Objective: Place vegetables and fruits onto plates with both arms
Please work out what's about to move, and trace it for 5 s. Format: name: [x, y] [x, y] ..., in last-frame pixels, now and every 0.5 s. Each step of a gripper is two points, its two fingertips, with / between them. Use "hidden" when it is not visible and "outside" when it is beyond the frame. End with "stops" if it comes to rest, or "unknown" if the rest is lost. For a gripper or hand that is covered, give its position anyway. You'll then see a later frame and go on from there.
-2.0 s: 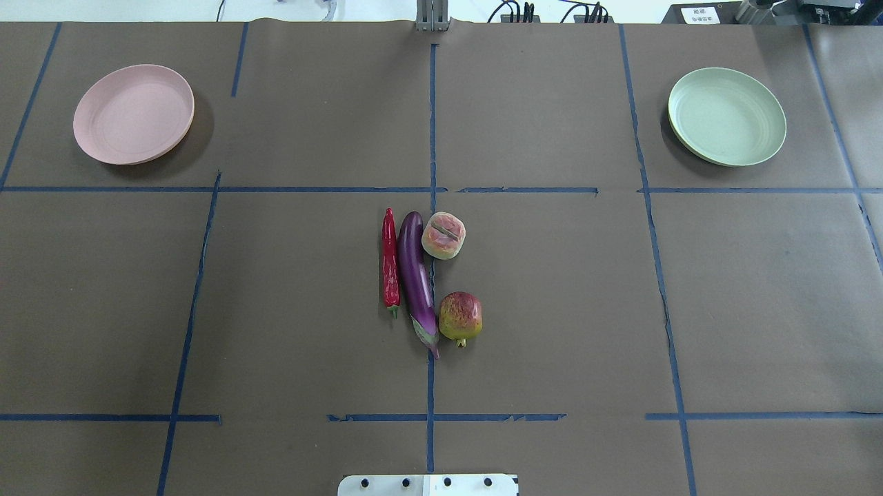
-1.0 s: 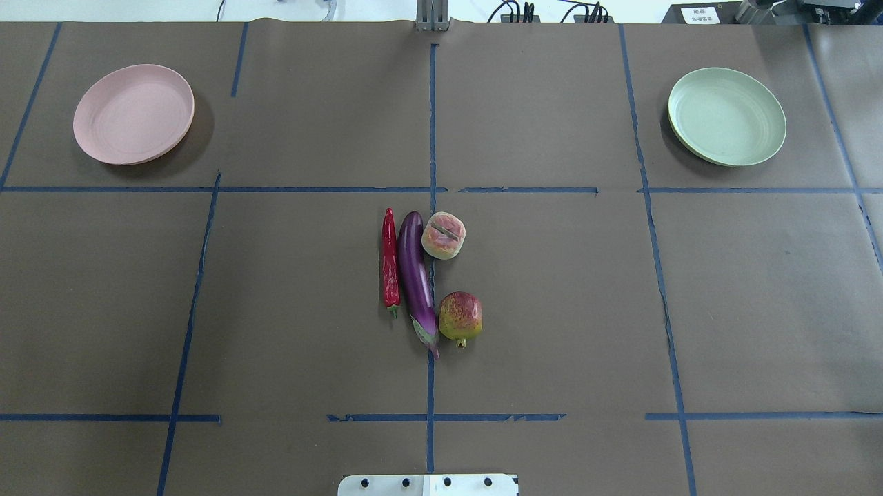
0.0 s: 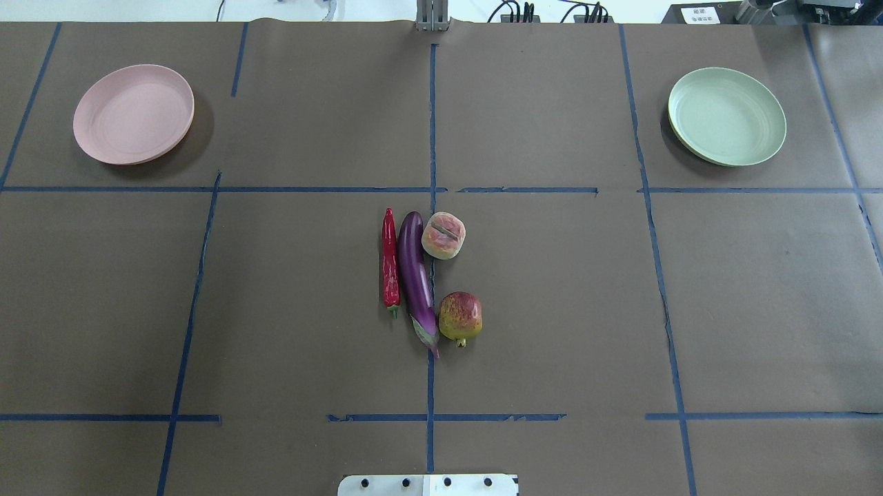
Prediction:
red-green pomegranate: [461, 317] [461, 317] [461, 317] [461, 317] [461, 317] [461, 317] [461, 317] [461, 317] [461, 317] [466, 315] [545, 262]
robot's right gripper: outside outside outside [748, 226]/[798, 227] [608, 249]/[660, 257] [478, 279]/[535, 286] [435, 287]/[489, 291] [437, 306]/[490, 306] [440, 314]/[492, 312] [446, 317]/[486, 316] [512, 273]/[555, 272]

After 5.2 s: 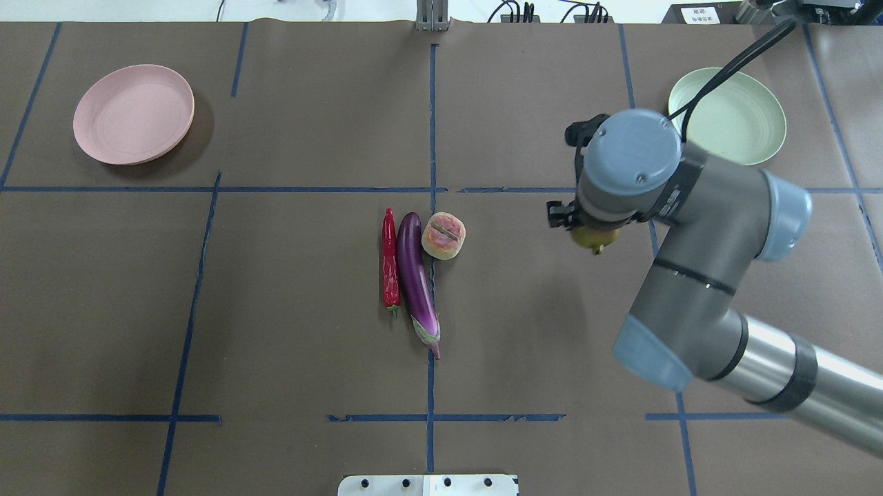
red-green pomegranate: [593, 229] [658, 168] [722, 111] [748, 105] [740, 101] stops
purple eggplant: [417, 281] [417, 281] [417, 281] [417, 281] [417, 281] [417, 281] [417, 281] [417, 279] [412, 273] [384, 247] [297, 167]
robot's left gripper: outside outside [62, 211]/[107, 207] [214, 237]/[263, 228] [323, 285]/[373, 280] [381, 310]/[433, 304] [406, 323]/[457, 308] [414, 313]/[461, 299] [415, 289]/[436, 282] [384, 270]/[402, 263] [295, 184]/[312, 179]
robot's right gripper: [567, 228]/[611, 225] [676, 128]/[718, 121] [721, 104]/[761, 98] [728, 110]/[769, 103] [707, 101]/[758, 94] [695, 102]/[745, 97] [694, 105]/[744, 99] [695, 108]/[745, 102] [695, 110]/[746, 104] [686, 107]/[737, 103] [603, 129]/[653, 139]

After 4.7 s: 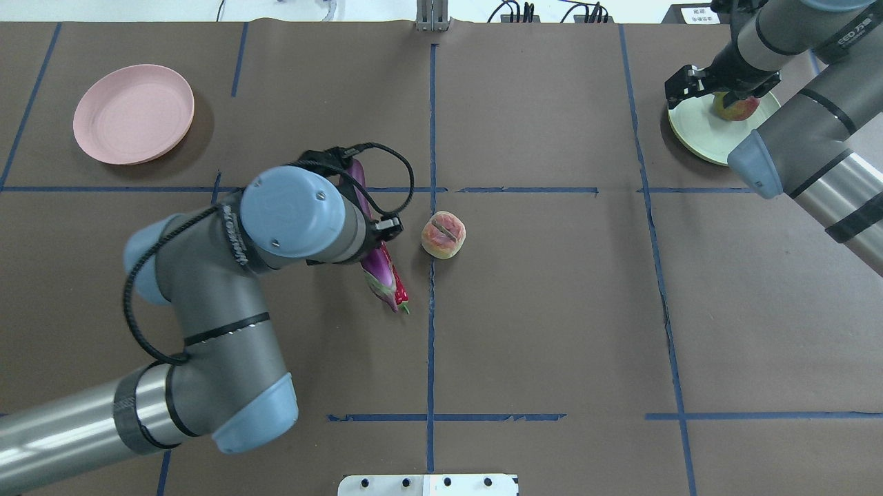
purple eggplant: [370, 233] [264, 145] [164, 105] [139, 106] [123, 106] stops
pale pink peach: [443, 236] [443, 236] [443, 236] [443, 236] [443, 236] [443, 236] [443, 236] [440, 234] [533, 190] [630, 143] [712, 112]
robot's left gripper: [362, 250]/[381, 243] [254, 158]/[271, 155] [155, 114]/[170, 115] [122, 111]/[136, 111] [102, 106]/[146, 108] [99, 104]/[151, 106] [100, 101]/[152, 103] [102, 99]/[154, 101] [116, 96]/[167, 97] [188, 127]/[236, 120] [268, 163]/[314, 147]
robot's right gripper: [671, 106]/[721, 105] [568, 151]/[618, 166] [480, 207]/[532, 230] [446, 237]/[497, 260] [426, 240]/[476, 261] [424, 232]/[470, 255] [425, 219]/[466, 247] [426, 223]/[460, 244] [493, 182]/[528, 199] [606, 134]/[644, 141] [700, 107]/[740, 107]

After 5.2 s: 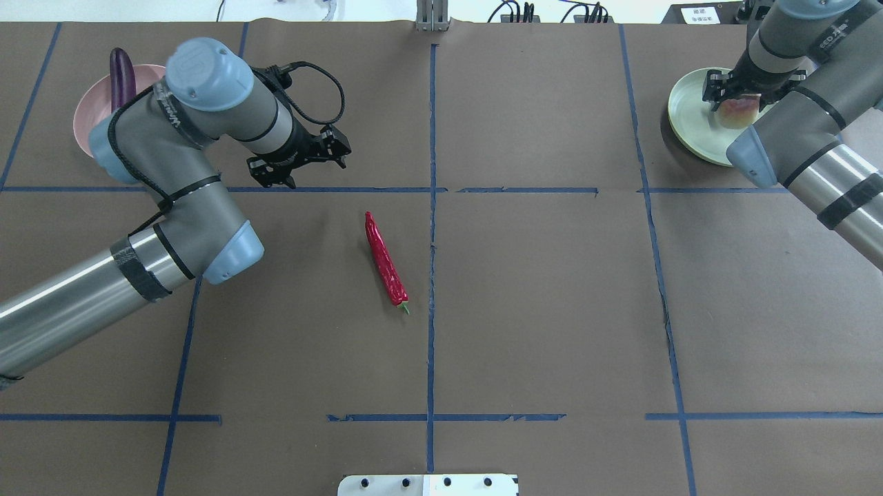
red chili pepper: [386, 262] [386, 262] [386, 262] [386, 262] [369, 216] [236, 112] [170, 76] [161, 87] stops
robot's left gripper: [297, 183]/[343, 164] [352, 246]/[399, 224] [374, 303]/[419, 283] [391, 303]/[409, 294] [350, 219]/[364, 213] [218, 124]/[233, 123] [143, 105]/[158, 105] [121, 101]/[166, 103] [54, 69]/[105, 77] outside outside
robot's right gripper: [714, 108]/[754, 108] [715, 116]/[754, 116] [709, 99]/[760, 100] [712, 86]/[762, 90] [710, 85]/[760, 90] [725, 102]/[775, 106] [732, 107]/[782, 111] [731, 110]/[780, 115] [774, 105]/[825, 113] [865, 108]/outside outside

